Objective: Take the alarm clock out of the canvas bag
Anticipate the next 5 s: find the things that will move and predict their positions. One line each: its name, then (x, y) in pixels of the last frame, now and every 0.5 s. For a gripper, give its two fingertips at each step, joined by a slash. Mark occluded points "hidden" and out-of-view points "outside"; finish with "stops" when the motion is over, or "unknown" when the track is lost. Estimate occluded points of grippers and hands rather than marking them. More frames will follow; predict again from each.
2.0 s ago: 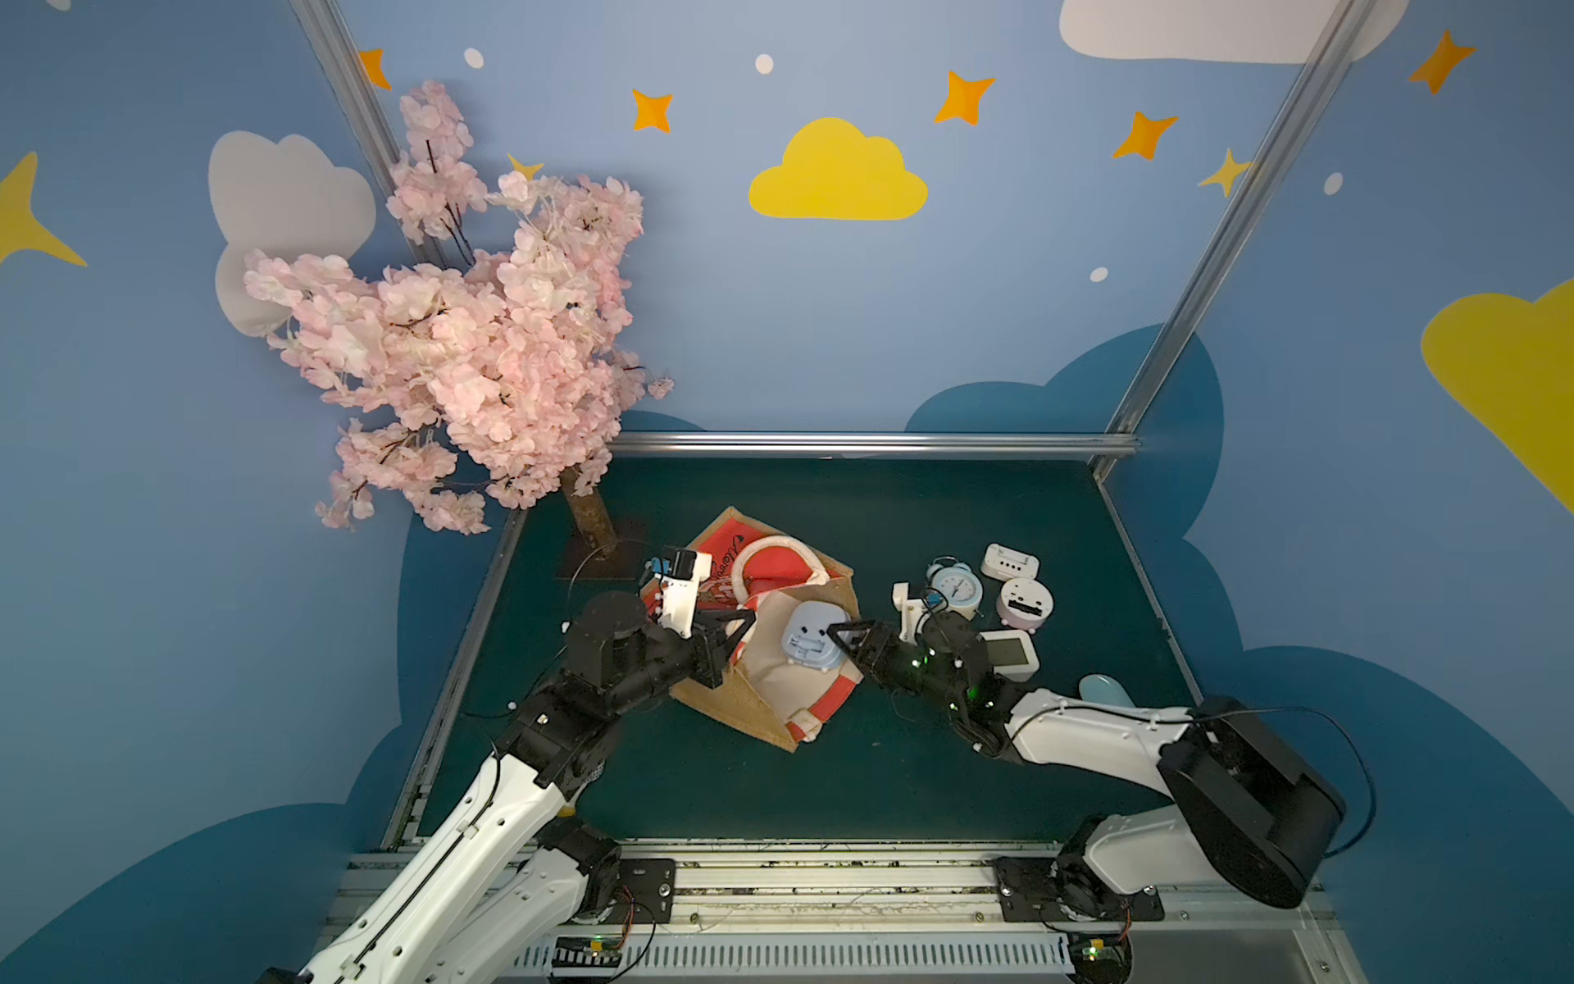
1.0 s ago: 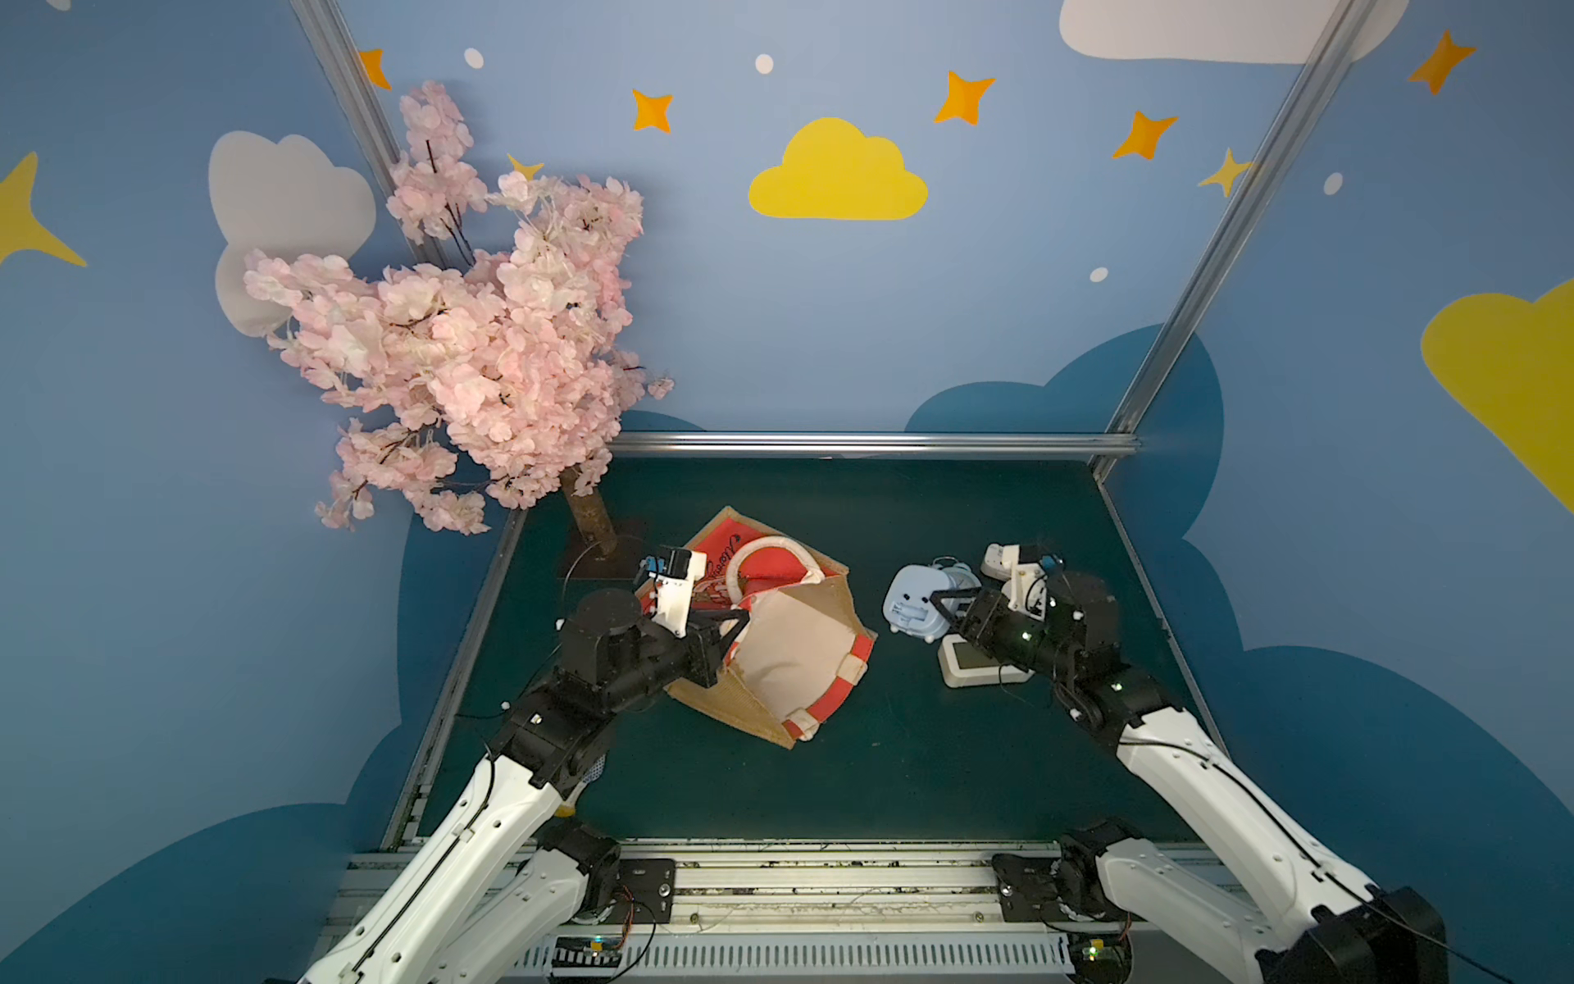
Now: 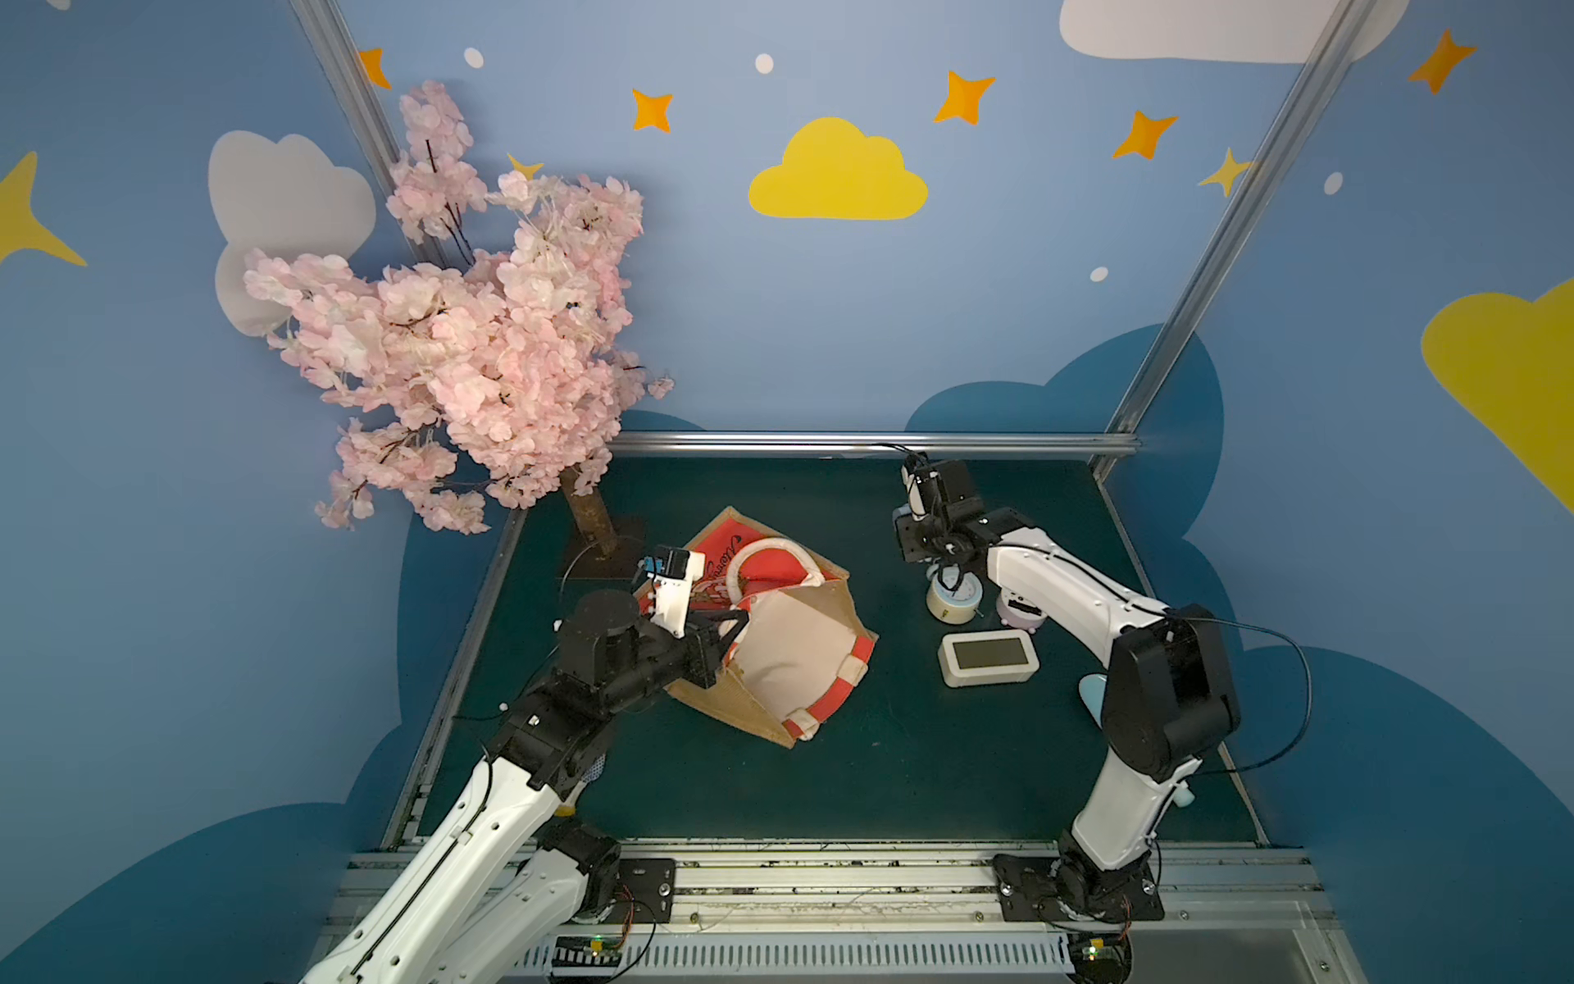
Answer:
light blue square alarm clock: (915, 534) (890, 529) (893, 543) (889, 554) stops
robot's right gripper: (907, 529)/(928, 524) (891, 518)/(909, 508) (899, 537)/(916, 526) (890, 548)/(909, 534) (877, 570)/(902, 554) (878, 575)/(907, 560) (896, 575)/(933, 569) (883, 623)/(918, 628) (841, 639)/(869, 649) (794, 651)/(817, 663) (767, 634)/(788, 647)

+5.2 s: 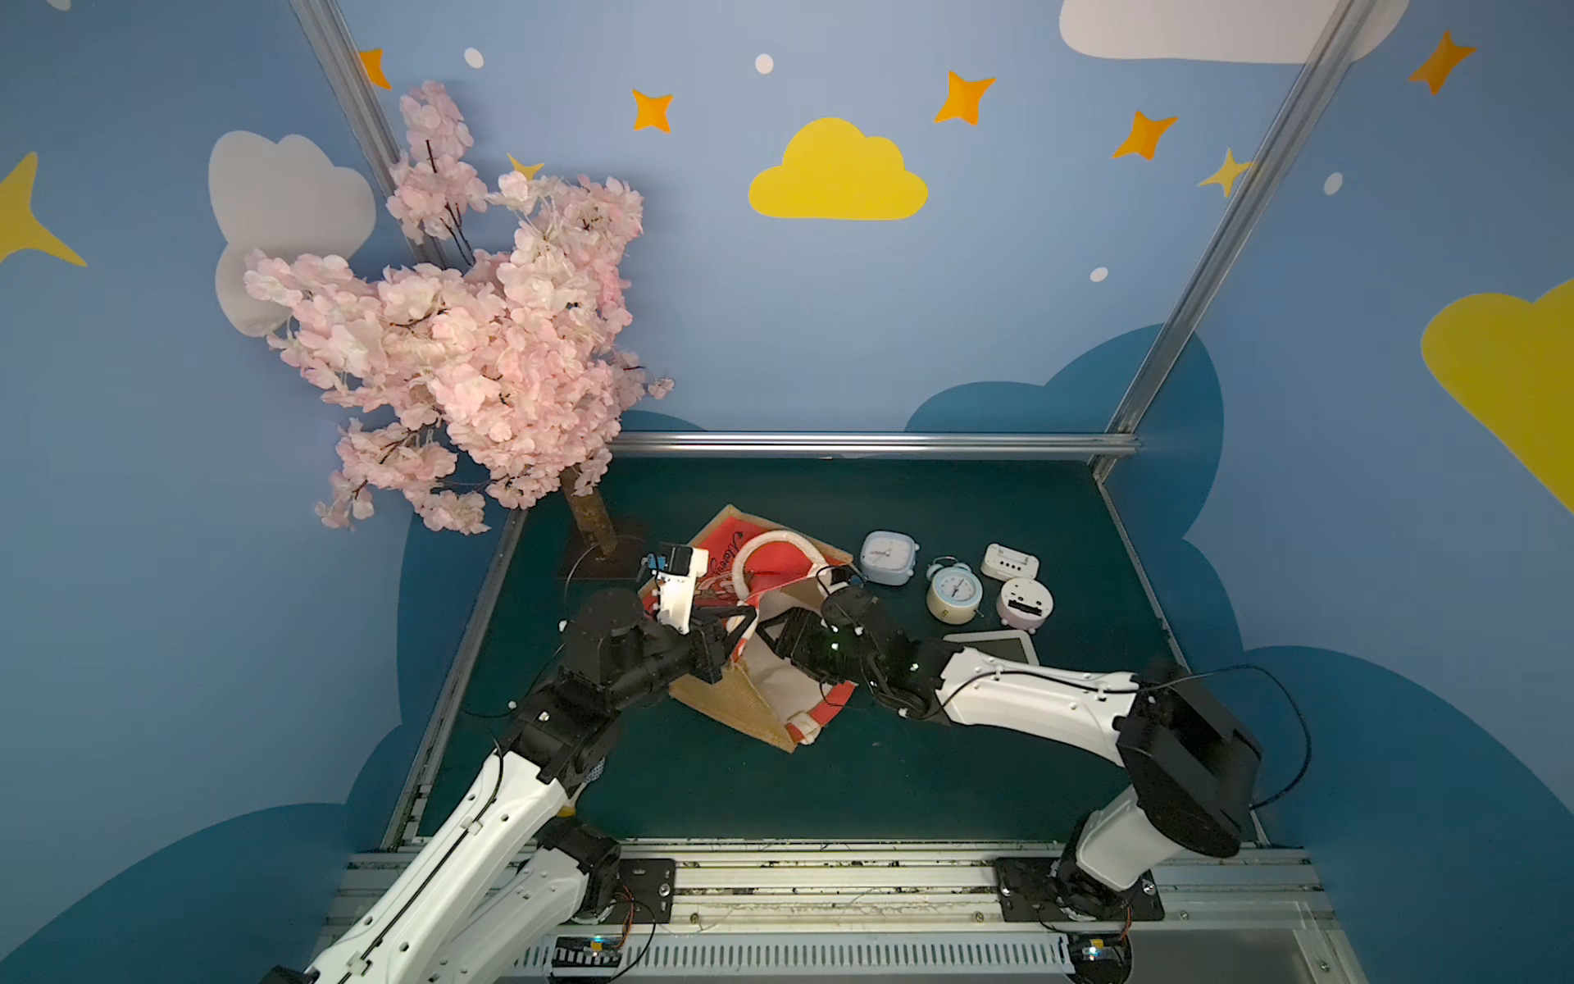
red and tan canvas bag: (760, 630) (765, 630) (768, 630) (774, 632) (779, 634) (787, 637) (799, 651) (810, 661) (820, 664) (829, 672) (845, 672)
robot's left gripper: (751, 610)/(753, 610) (764, 614)/(766, 615) (768, 611)/(770, 612) (769, 610)/(771, 611) (766, 622)/(768, 623) (789, 626)/(791, 627) (786, 647)/(788, 650) (811, 665)/(813, 668) (822, 664)/(824, 667) (828, 674)/(830, 677) (849, 675)/(851, 678)
robot's right gripper: (761, 623)/(784, 638) (755, 609)/(780, 628) (743, 578)/(769, 602) (745, 578)/(765, 597) (794, 620)/(809, 633) (799, 657)/(817, 672) (786, 635)/(805, 658) (799, 631)/(817, 658) (794, 623)/(811, 651) (809, 624)/(826, 653) (822, 606)/(838, 636)

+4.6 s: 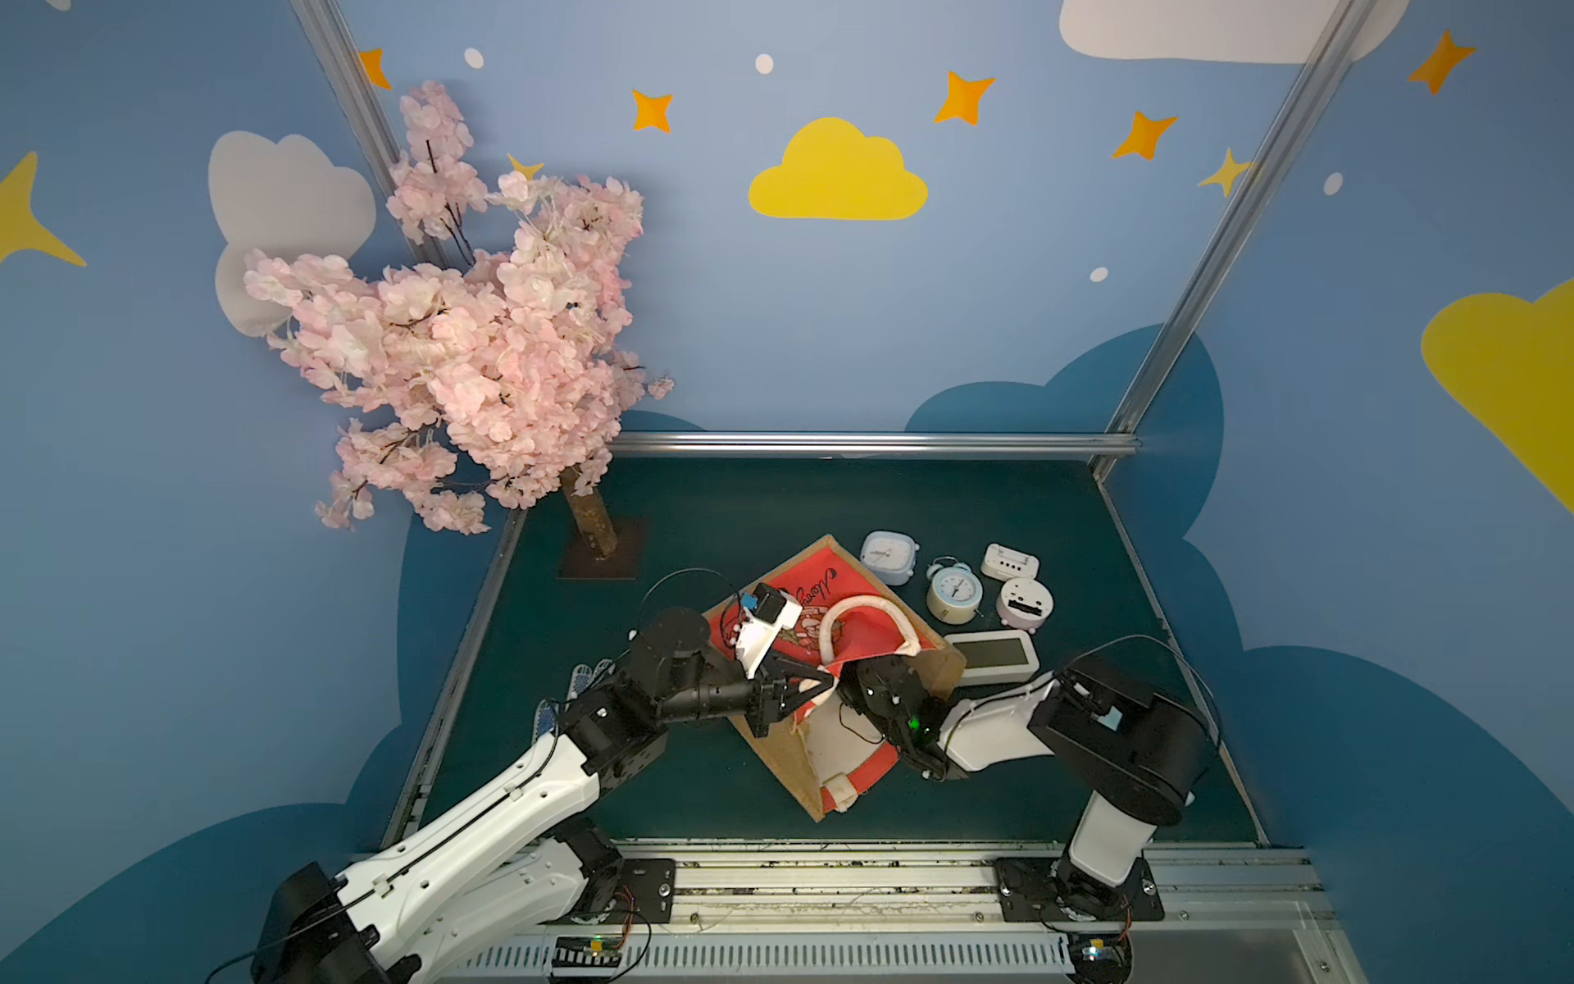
red and tan canvas bag: (831, 674) (849, 672) (850, 670) (851, 669) (853, 671) (861, 676) stops
robot's left gripper: (831, 677)/(833, 679) (856, 676)/(858, 678) (863, 679)/(865, 682) (867, 684)/(869, 686) stops
robot's right gripper: (814, 618)/(832, 647) (822, 604)/(838, 635) (817, 610)/(831, 641) (814, 612)/(827, 639) (816, 619)/(828, 644) (829, 624)/(840, 650) (853, 618)/(864, 652) (861, 626)/(881, 663) (852, 647)/(875, 678) (836, 669)/(857, 696) (815, 679)/(833, 702)

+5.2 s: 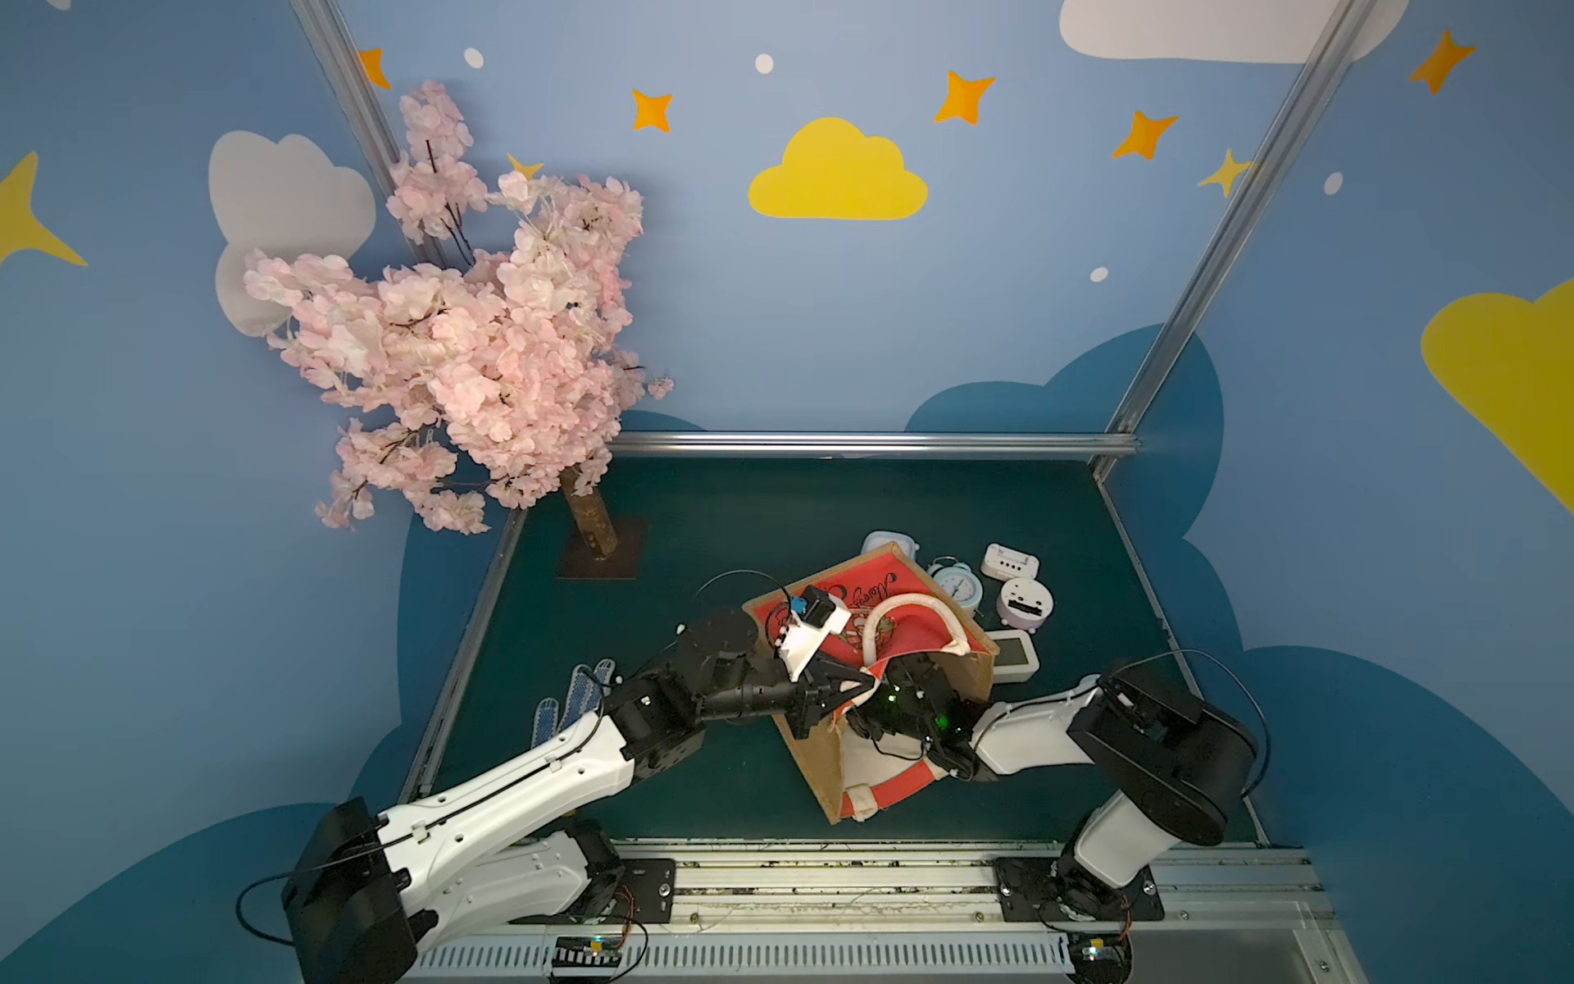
robot's left gripper: (872, 677)/(873, 679) (860, 674)/(861, 675) (857, 671)/(858, 672) (854, 672)/(856, 674) (844, 669)/(845, 671) stops
robot's right gripper: (812, 676)/(827, 696) (812, 668)/(824, 685) (809, 675)/(829, 700) (797, 666)/(814, 693) (803, 667)/(813, 688) (807, 668)/(815, 687) (811, 667)/(822, 693) (819, 686)/(833, 709) (807, 713)/(820, 731) (799, 713)/(808, 726) (800, 708)/(805, 717)

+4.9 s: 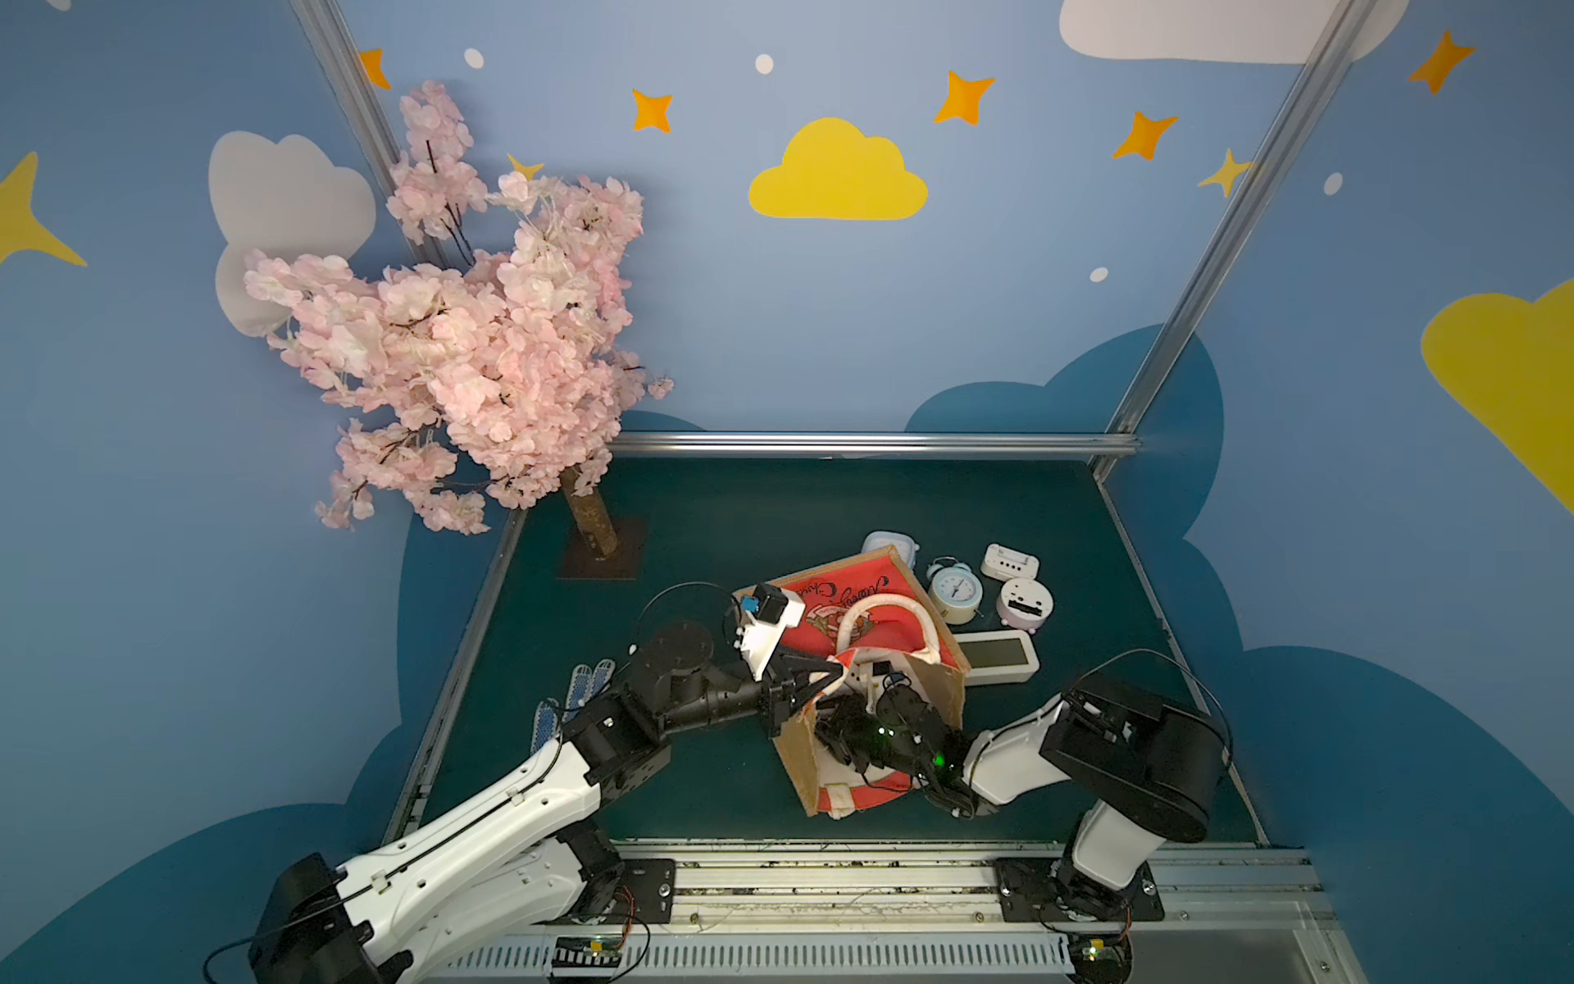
red and tan canvas bag: (851, 679) (849, 679) (847, 679) (853, 670) (848, 658) (832, 648) (815, 638) (793, 630) stops
white twin-bell alarm clock: hidden hidden (826, 689) (840, 681) (858, 667) (873, 650) (890, 632) (915, 606) (930, 592) (920, 615) (909, 624)
white square analog clock: hidden hidden hidden hidden hidden hidden (820, 612) (790, 609) stops
small white digital clock: hidden hidden hidden hidden hidden hidden (786, 655) (769, 656) (761, 658) (755, 658) (748, 658)
robot's left gripper: (839, 664)/(841, 666) (838, 664)/(840, 666) (836, 663)/(838, 665) (823, 648)/(826, 650) (808, 628)/(811, 630) (783, 611)/(786, 612) (748, 617)/(751, 618) (696, 605)/(699, 606) (687, 600)/(690, 601) (711, 590)/(713, 592) (719, 578)/(721, 579)
robot's right gripper: (800, 708)/(806, 718) (802, 709)/(803, 712) (818, 706)/(819, 706) (851, 704)/(851, 704) (868, 697)/(868, 697) (877, 684)/(877, 684) (914, 667)/(914, 667) (942, 644)/(942, 644) (957, 617)/(957, 617) (934, 634)/(934, 634) (924, 644)/(924, 644)

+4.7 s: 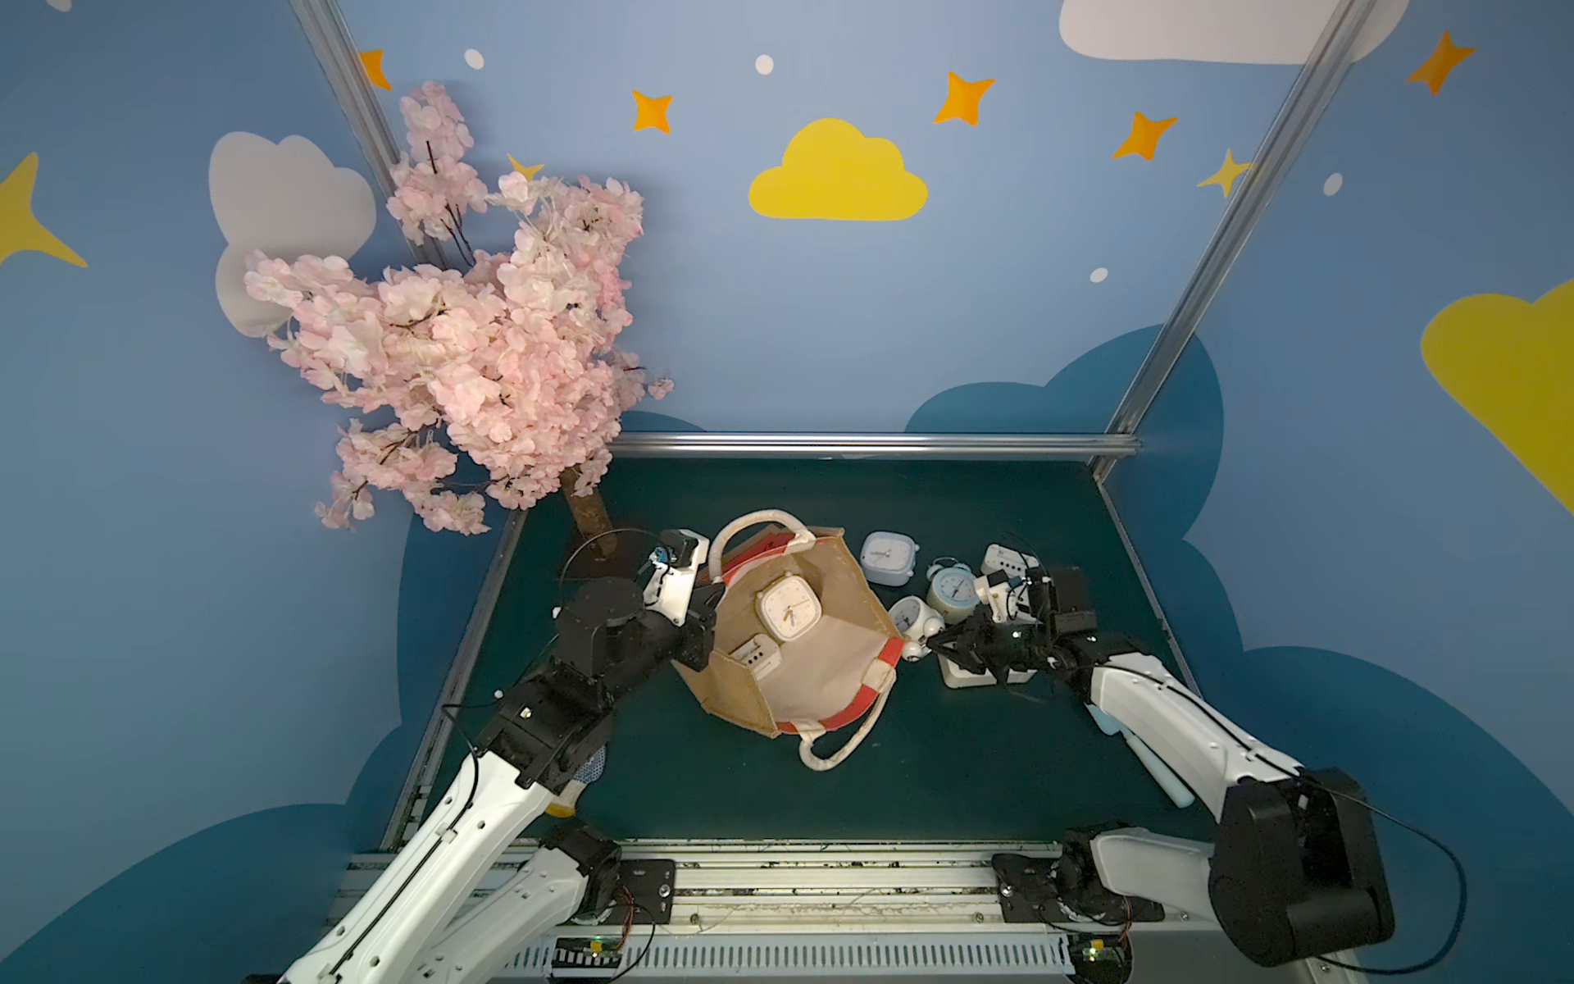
red and tan canvas bag: (787, 632) (785, 638) (776, 647) (774, 651) (785, 662) (792, 668) (791, 667) (790, 668) (795, 673) stops
white square analog clock: (787, 608) (787, 609) (782, 613) (784, 613) (796, 622) (803, 629) (802, 626) (802, 625) (808, 631) (821, 643) (819, 649)
robot's left gripper: (718, 583)/(720, 584) (716, 577)/(718, 578) (710, 577)/(712, 578) (723, 581)/(726, 583) (736, 615)/(739, 618) (737, 627)/(740, 630) (741, 619)/(745, 622) (744, 614)/(747, 616) (756, 624)/(759, 627) (765, 634)/(767, 636) (768, 645)/(770, 647)
robot's right gripper: (930, 640)/(930, 640) (922, 646)/(922, 646) (919, 634)/(919, 634) (916, 633)/(928, 645) (916, 625)/(934, 640) (932, 608)/(950, 622) (919, 666)/(937, 676) (878, 698)/(900, 703) (795, 691)/(819, 694) (768, 698)/(792, 707) (781, 688)/(808, 703)

